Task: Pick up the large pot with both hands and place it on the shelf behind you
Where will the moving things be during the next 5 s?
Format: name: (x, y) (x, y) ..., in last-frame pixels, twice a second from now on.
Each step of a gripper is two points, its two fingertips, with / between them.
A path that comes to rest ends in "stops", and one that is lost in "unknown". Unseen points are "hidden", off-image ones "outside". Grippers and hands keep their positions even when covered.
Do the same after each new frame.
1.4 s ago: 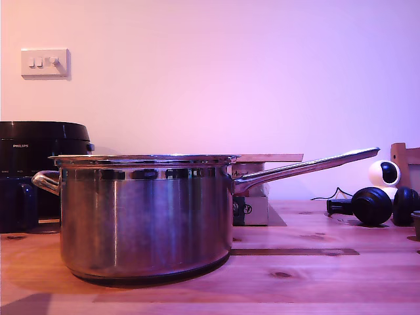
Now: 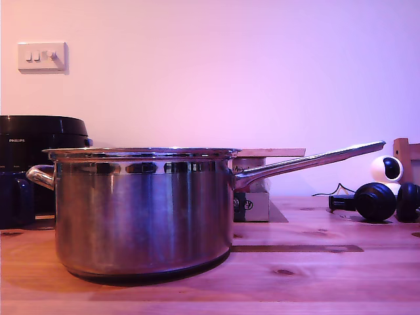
left gripper: outside outside outside (13, 84)/(33, 75) (13, 150)/(51, 136) (28, 186)/(57, 167) (36, 196)/(58, 182) stops
right gripper: outside outside outside (360, 27)/(353, 21) (316, 57)/(310, 53) (318, 56)/(312, 53) (310, 104)/(304, 100) (304, 130)/(298, 121) (300, 152)/(292, 140) (297, 167)/(288, 154) (286, 178)/(278, 165)

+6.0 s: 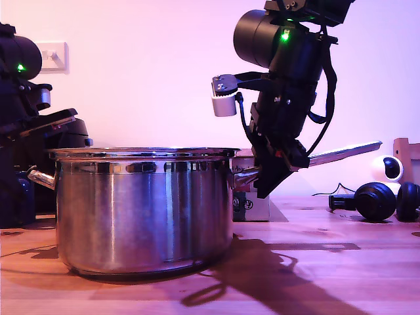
stainless steel pot: (150, 209) (149, 209) (146, 205) (142, 193) (145, 159) (148, 125) (150, 93) (156, 85) (162, 79) (168, 71) (175, 86)
left gripper: (39, 199)/(58, 187) (45, 199)/(58, 191) (46, 196)/(55, 190) (41, 187)/(51, 183) (46, 153)/(55, 148) (52, 120)/(60, 116) (58, 89)/(66, 85) (70, 74)/(78, 71) (82, 60)/(89, 57) (90, 48)/(96, 45) (104, 64)/(110, 60)
right gripper: (262, 198)/(256, 186) (261, 198)/(255, 187) (259, 192)/(253, 182) (255, 177)/(250, 169) (255, 155)/(250, 146) (253, 129)/(249, 120) (250, 99)/(247, 91) (249, 92)/(247, 85) (248, 88)/(247, 80) (246, 86)/(247, 78) (248, 103)/(249, 95)

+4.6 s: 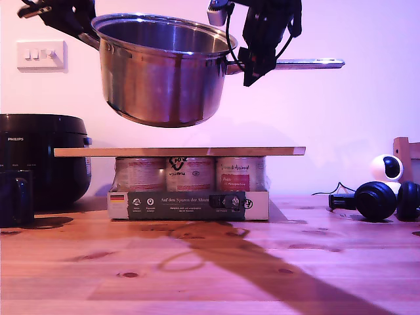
stainless steel pot: (169, 70) (177, 91) (180, 93) (180, 94) (179, 96) (177, 96) (173, 100) (171, 100) (172, 100) (176, 99) (179, 99)
left gripper: (91, 45)/(98, 43) (107, 68)/(113, 65) (110, 72)/(116, 69) (114, 70)/(119, 66) (113, 72)/(119, 69) (110, 75)/(115, 72) (107, 87)/(113, 83) (105, 93)/(112, 90) (103, 98)/(111, 94) (105, 96)/(114, 93) (110, 90)/(118, 87)
right gripper: (246, 86)/(247, 78) (249, 108)/(249, 100) (251, 109)/(251, 101) (249, 114)/(249, 106) (247, 114)/(248, 105) (245, 112)/(246, 104) (241, 105)/(243, 98) (242, 101)/(243, 93) (246, 95)/(246, 87) (250, 89)/(248, 82) (250, 91)/(250, 84)

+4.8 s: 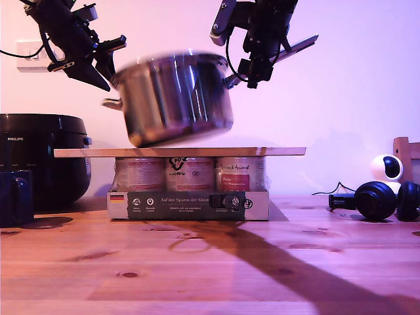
stainless steel pot: (179, 98) (179, 102) (179, 106) (179, 110) (179, 110) (180, 110) stops
left gripper: (109, 91)/(117, 88) (111, 90)/(120, 86) (114, 89)/(122, 85) (116, 88)/(125, 84) (116, 77)/(125, 73) (116, 63)/(124, 60) (116, 50)/(123, 47) outside outside outside outside
right gripper: (252, 88)/(250, 81) (248, 95)/(250, 88) (244, 101)/(250, 95) (240, 108)/(250, 102) (248, 84)/(255, 78) (258, 53)/(261, 48) (269, 23)/(267, 19) outside outside outside outside

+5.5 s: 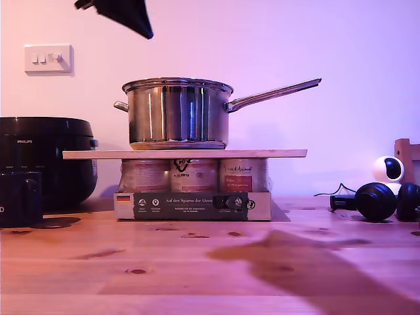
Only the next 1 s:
left gripper: (148, 39)/(153, 35) (125, 25)/(129, 21) (102, 12)/(105, 6)

